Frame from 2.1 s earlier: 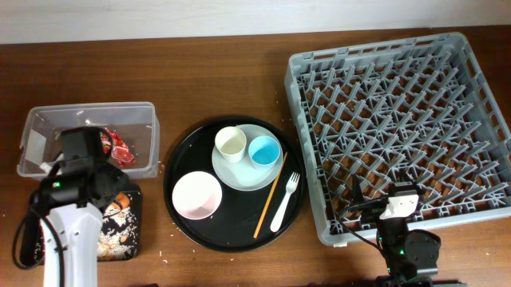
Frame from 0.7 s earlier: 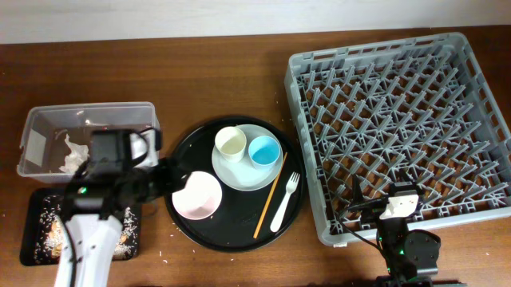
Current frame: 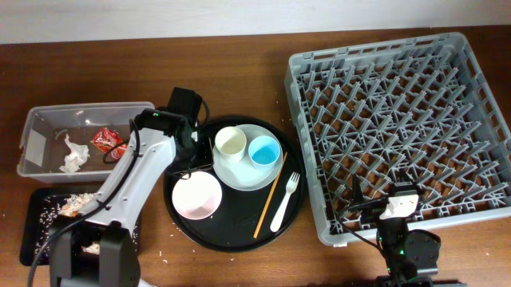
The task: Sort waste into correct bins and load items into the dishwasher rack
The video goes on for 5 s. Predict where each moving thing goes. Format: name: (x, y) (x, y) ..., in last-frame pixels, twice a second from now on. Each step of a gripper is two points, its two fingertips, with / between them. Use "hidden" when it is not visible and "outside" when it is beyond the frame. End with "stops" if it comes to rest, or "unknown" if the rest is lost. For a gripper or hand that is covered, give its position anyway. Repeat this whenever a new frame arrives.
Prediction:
cream cup: (231, 143) (232, 143) (233, 143) (201, 110) (220, 116) (263, 141) (286, 162) (286, 162) (286, 160) (283, 158) (291, 146)
robot's left gripper: (192, 168)/(208, 164) (206, 139)/(219, 135) (218, 145)/(225, 143) (185, 114)/(185, 114) (198, 113)/(198, 113) (246, 137)/(246, 137) (270, 154)/(270, 154) (271, 154)/(271, 154) (271, 155)/(271, 155) (270, 152)/(272, 154) (262, 154)/(267, 155)
robot's right gripper: (355, 175)/(397, 170) (355, 175)/(397, 170) (355, 175)/(397, 170) (355, 175)/(397, 170) (335, 190)/(368, 172) (313, 190)/(316, 156) (314, 190)/(307, 152) (308, 197)/(298, 156) (295, 183)/(292, 151) (294, 174)/(291, 148) (295, 164)/(294, 139)

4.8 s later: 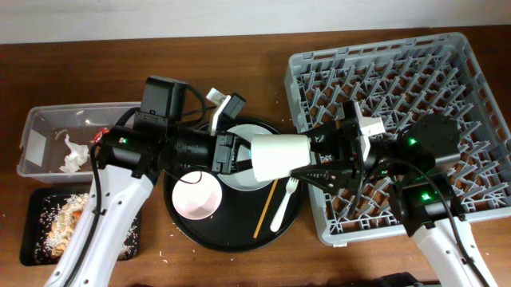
cream cup: (280, 156) (303, 135) (322, 137) (341, 143) (352, 147) stops
blue cup: hidden (264, 151) (264, 151) (264, 151) (264, 151) (263, 151) (263, 150) (260, 147) (280, 122) (284, 126) (284, 126)
robot's left gripper: (265, 157)/(269, 159) (236, 133)/(242, 134) (220, 131)/(228, 131) (204, 137)/(213, 136) (201, 138)/(211, 137) (207, 137)/(220, 136) (238, 150)/(251, 148) (248, 150)/(248, 150) (266, 114)/(266, 114) (272, 118)/(272, 118) (272, 118)/(272, 118)
robot's right gripper: (293, 171)/(291, 144) (308, 154)/(308, 131) (363, 106)/(378, 107) (355, 128)/(376, 128) (344, 141)/(370, 141) (350, 123)/(389, 123) (352, 131)/(394, 131) (353, 138)/(396, 138) (311, 149)/(325, 126) (306, 151)/(307, 119) (297, 149)/(296, 123)

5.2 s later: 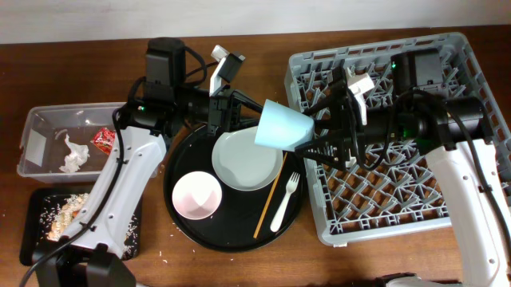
blue cup: (284, 126) (284, 127) (282, 126) (279, 124) (312, 89) (337, 89) (340, 108) stops
pink bowl: (196, 195) (196, 195) (196, 195) (196, 195) (196, 195) (196, 195) (196, 195) (196, 195) (196, 195) (198, 190) (204, 176)
robot's left gripper: (272, 118)/(272, 118) (272, 118)/(272, 118) (272, 119)/(272, 119) (271, 124)/(271, 124) (235, 115)/(238, 115) (237, 142)/(241, 141) (233, 142)/(240, 142) (179, 163)/(189, 162) (165, 204)/(183, 198) (178, 207)/(185, 204) (178, 186)/(178, 186)
robot's right gripper: (297, 150)/(296, 121) (296, 142)/(295, 115) (283, 147)/(283, 123) (281, 136)/(284, 117) (321, 101)/(341, 93) (333, 104)/(352, 99) (330, 109)/(366, 102) (314, 111)/(348, 106) (312, 122)/(345, 119) stops

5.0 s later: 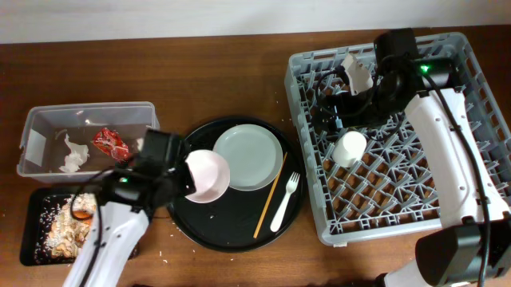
pink bowl: (204, 176) (208, 170) (213, 165) (217, 166) (222, 166) (230, 159) hidden hidden (421, 72) (408, 77) (396, 82)
robot's left gripper: (178, 186)/(178, 186) (187, 169)/(187, 169) (187, 169)/(187, 169) (195, 171)/(195, 171) (196, 171)/(196, 171) (184, 158)/(198, 155) (162, 160)/(205, 152) stops
robot's right gripper: (313, 123)/(346, 119) (301, 131)/(318, 129) (246, 159)/(260, 152) (235, 159)/(249, 152) (244, 155)/(244, 154) (265, 135)/(265, 135) (415, 52)/(415, 52) (446, 57)/(446, 56) (409, 62)/(412, 59) (357, 64)/(372, 53) (409, 74)/(425, 76)

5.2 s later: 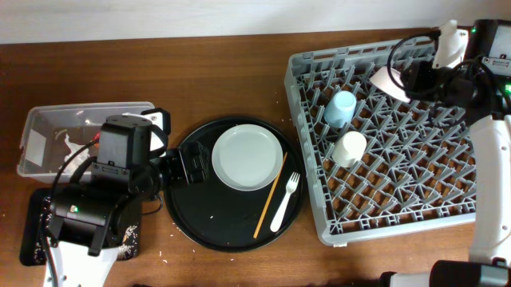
pink bowl: (391, 84) (392, 84) (386, 94) hidden hidden hidden hidden hidden hidden hidden hidden
pale grey plate: (247, 157) (247, 157) (247, 157) (247, 157) (247, 157) (247, 157) (242, 154) (244, 147) (250, 143) stops
robot's left gripper: (162, 160)/(205, 152) (162, 160)/(205, 152) (162, 160)/(205, 152) (162, 160)/(205, 152) (169, 153)/(208, 144) (208, 161)/(226, 158) (218, 164)/(218, 164) (201, 151)/(201, 151) (210, 151)/(210, 151) (210, 154)/(210, 154) (214, 149)/(214, 149)
robot's right gripper: (404, 76)/(413, 77) (405, 63)/(405, 63) (397, 83)/(407, 85) (299, 124)/(318, 120) (287, 132)/(306, 126) (288, 135)/(307, 129) (290, 136)/(311, 129) (287, 136)/(317, 126) (282, 136)/(296, 132) (280, 137)/(281, 137) (281, 136)/(282, 136)

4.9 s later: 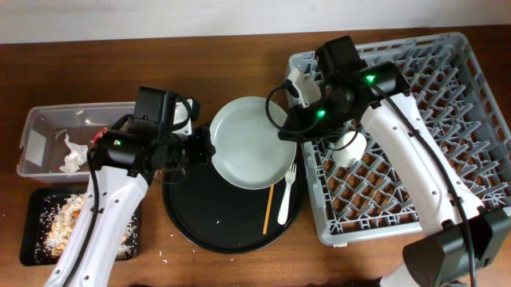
pale grey plate: (252, 143) (311, 119) (394, 88) (395, 114) (395, 131) stops
robot's left gripper: (215, 149)/(215, 149) (206, 152)/(240, 146) (204, 151)/(240, 145) (204, 151)/(240, 145) (204, 151)/(239, 145) (204, 151)/(239, 145) (204, 148)/(240, 142) (92, 150)/(119, 120) stops
robot's right gripper: (282, 136)/(282, 136) (317, 113)/(318, 113) (424, 88)/(425, 88) (418, 112)/(418, 112) (397, 104)/(426, 101) (327, 119)/(363, 120) (290, 132)/(316, 130) (261, 174)/(269, 174) (267, 181)/(273, 181) (270, 185)/(276, 186) (262, 175)/(262, 175)

